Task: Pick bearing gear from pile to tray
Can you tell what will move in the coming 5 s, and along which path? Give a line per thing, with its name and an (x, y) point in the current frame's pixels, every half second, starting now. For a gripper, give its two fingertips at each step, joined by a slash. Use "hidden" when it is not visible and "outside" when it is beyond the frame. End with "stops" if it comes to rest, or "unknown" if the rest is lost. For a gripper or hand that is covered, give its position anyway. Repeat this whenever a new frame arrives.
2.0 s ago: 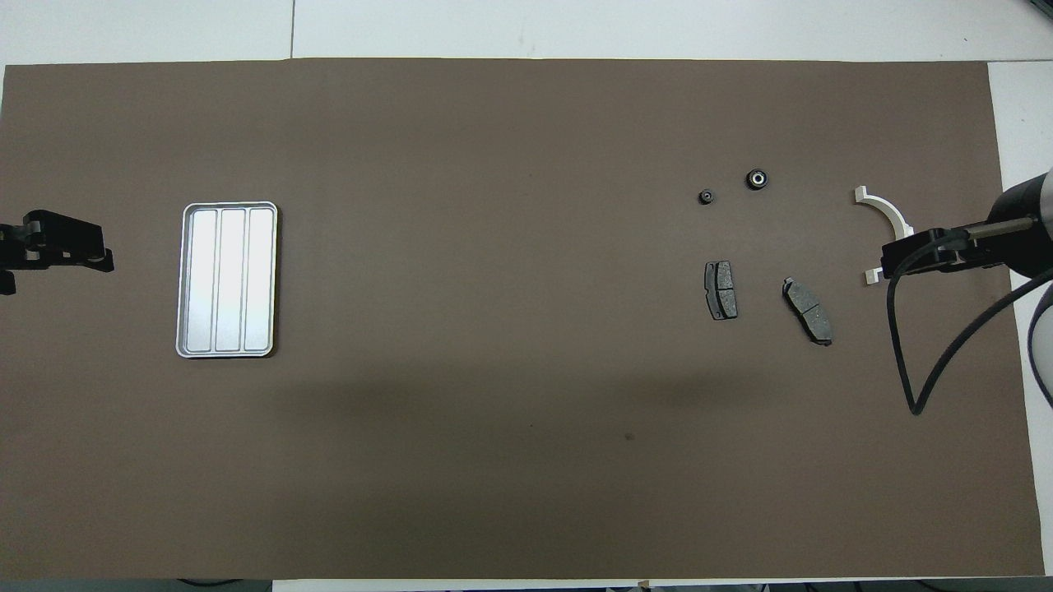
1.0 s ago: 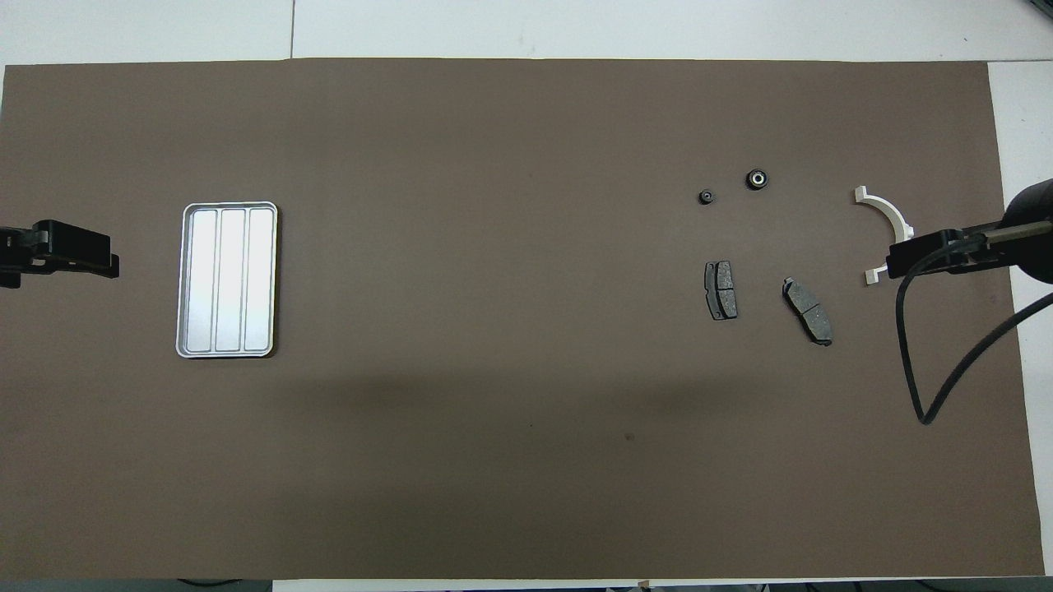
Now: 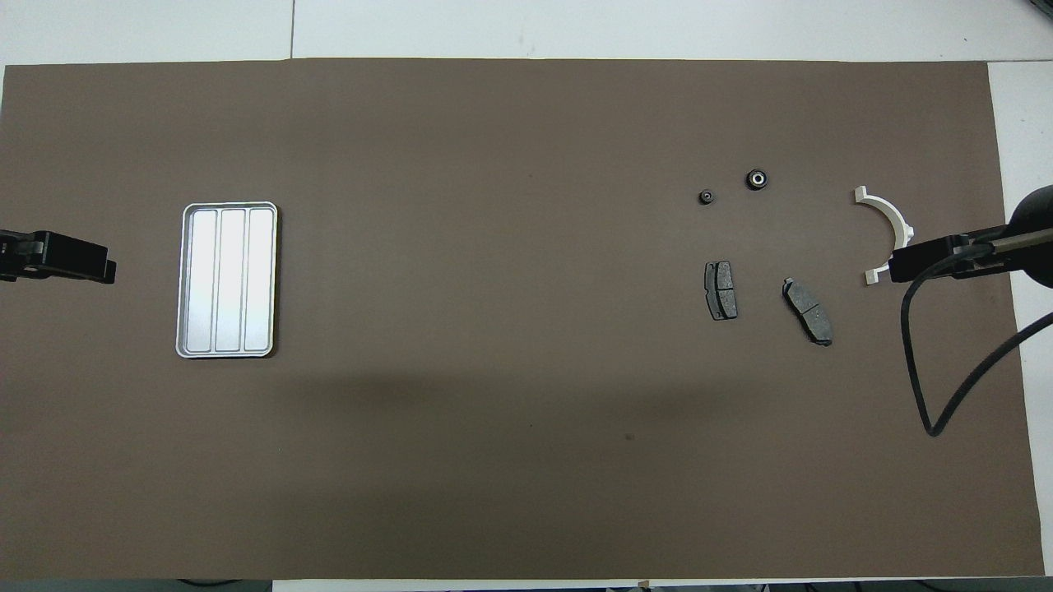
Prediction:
robot's right gripper: (991, 257)/(896, 270) (988, 259)/(895, 272) (861, 243)/(781, 250) (790, 219)/(725, 220) (749, 222)/(691, 218) (741, 211)/(689, 206) (734, 196)/(683, 189) (735, 187)/(684, 179) (737, 197)/(686, 189) (732, 202)/(687, 193) (724, 201)/(690, 194)

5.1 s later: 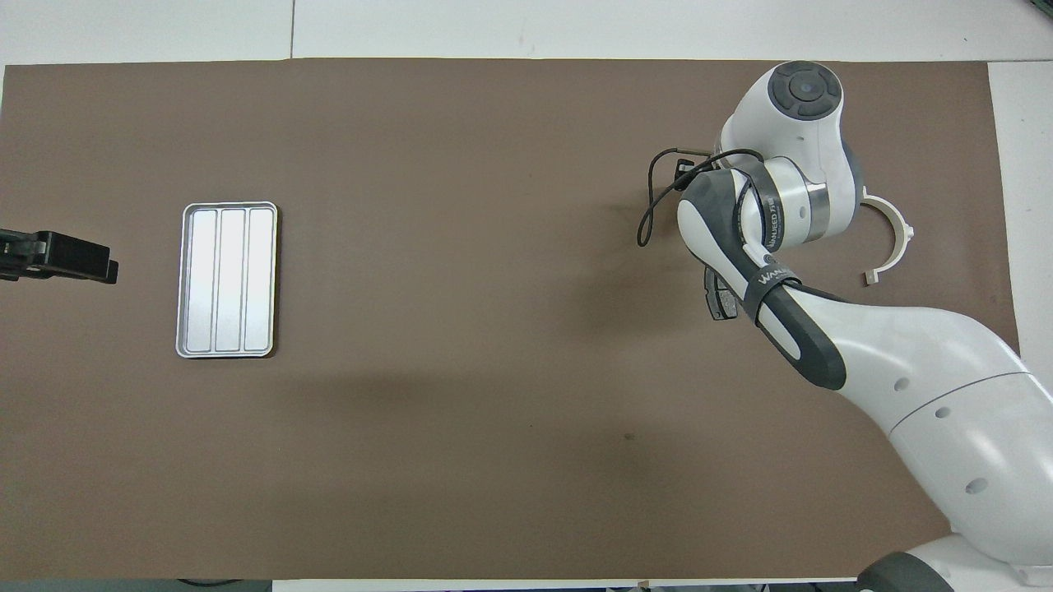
robot's right gripper: (722, 200)/(691, 194) (712, 197)/(699, 195) (712, 197)/(699, 195) (732, 201)/(717, 199) (702, 234)/(683, 232) (538, 294)/(520, 285) (492, 304)/(478, 296) (482, 302)/(469, 295) (484, 301)/(471, 293) (527, 289)/(491, 267) (738, 189)/(667, 180)

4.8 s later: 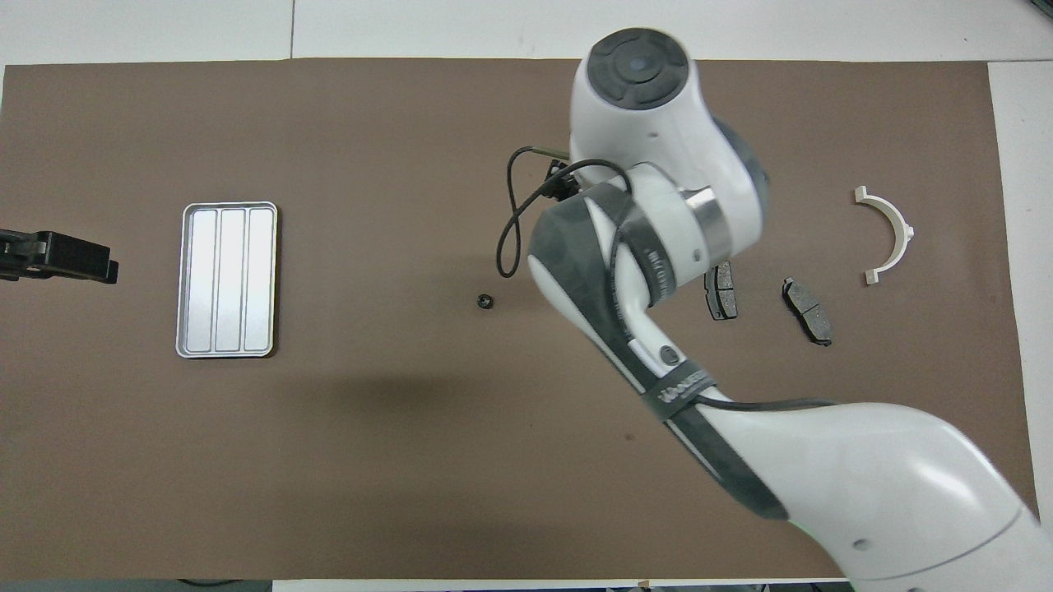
small black bearing gear: (484, 301) (484, 301) (484, 301) (484, 301) (484, 301) hidden hidden (373, 271) (310, 276) (221, 292) (221, 317)
robot's left gripper: (106, 271)/(12, 269) (254, 245)/(171, 256) (431, 240)/(367, 257) (491, 239)/(438, 263) (502, 271)/(453, 291) (502, 283)/(457, 301) (491, 290)/(466, 299) (462, 285)/(448, 291) (265, 267)/(248, 270) (223, 291)/(208, 293) (224, 307)/(205, 308)
robot's right gripper: (635, 228)/(571, 206) (807, 176)/(740, 171) (791, 182)/(732, 176) (787, 181)/(730, 175) (792, 181)/(737, 173) (786, 184)/(736, 178) (769, 181)/(749, 178) (771, 186)/(751, 183) (773, 200)/(748, 200) (597, 262)/(571, 253) (496, 290)/(477, 278)

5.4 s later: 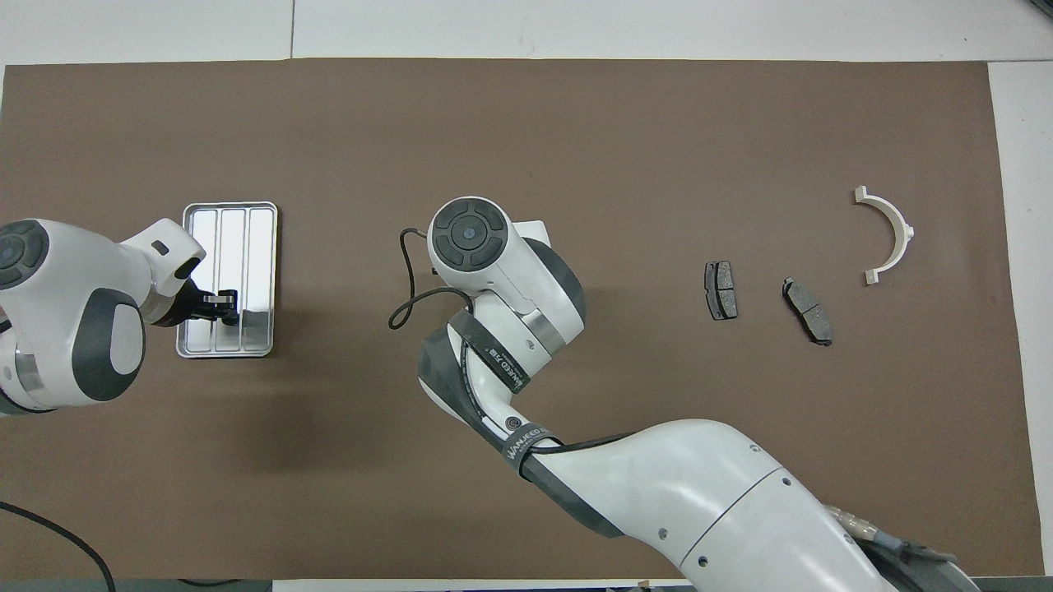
larger black bearing gear with silver centre: hidden hidden hidden (484, 283) (484, 283) hidden hidden hidden hidden (421, 260) (314, 252)
robot's left gripper: (229, 309)/(211, 311) (235, 293)/(211, 296) (300, 274)/(276, 279) (430, 253)/(407, 261) (492, 261)/(470, 270) (491, 275)/(458, 288) (493, 273)/(460, 287) (501, 279)/(468, 294) (495, 275)/(468, 288) (475, 269)/(457, 278) (294, 234)/(270, 239)
robot's right gripper: (492, 286)/(475, 275) (493, 288)/(475, 277) (524, 278)/(483, 250) (593, 236)/(537, 207) (698, 204)/(632, 189) (798, 175)/(728, 175) (903, 183)/(826, 192) (970, 216)/(883, 229) (1003, 256)/(909, 270) (1017, 251)/(920, 265) (1019, 253)/(921, 263)

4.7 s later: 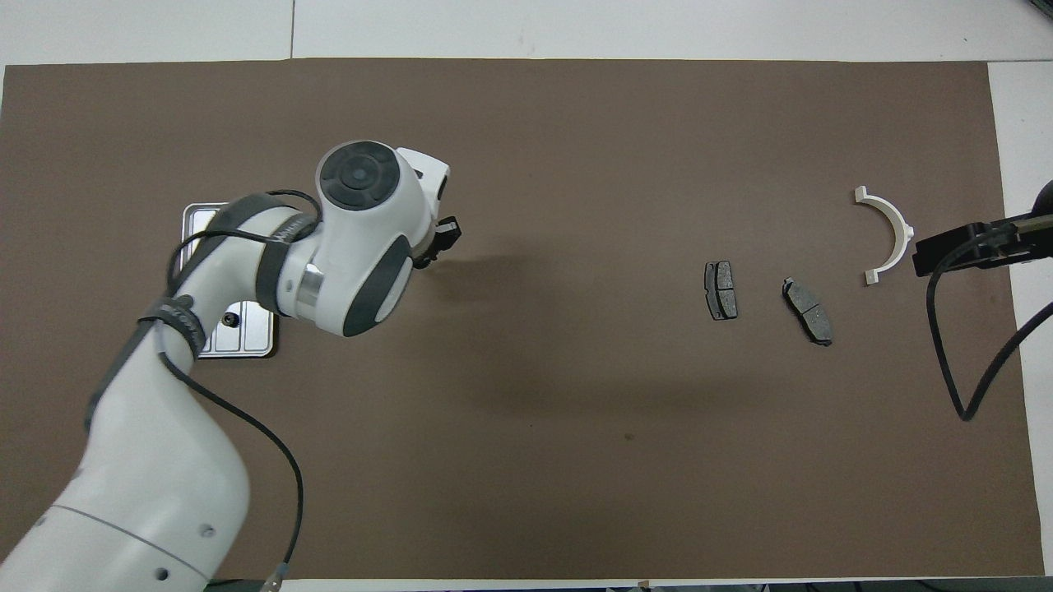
larger black bearing gear with silver centre: (421, 260) (232, 247) (219, 255) (230, 263) stops
robot's left gripper: (422, 251)/(401, 259) (240, 241)/(216, 244) (225, 249)/(203, 251) (234, 258)/(213, 261) (241, 254)/(199, 259) (183, 250)/(113, 259) (137, 264)/(58, 275) (124, 260)/(44, 272) (96, 226)/(11, 238) (87, 240)/outside (84, 250)/outside

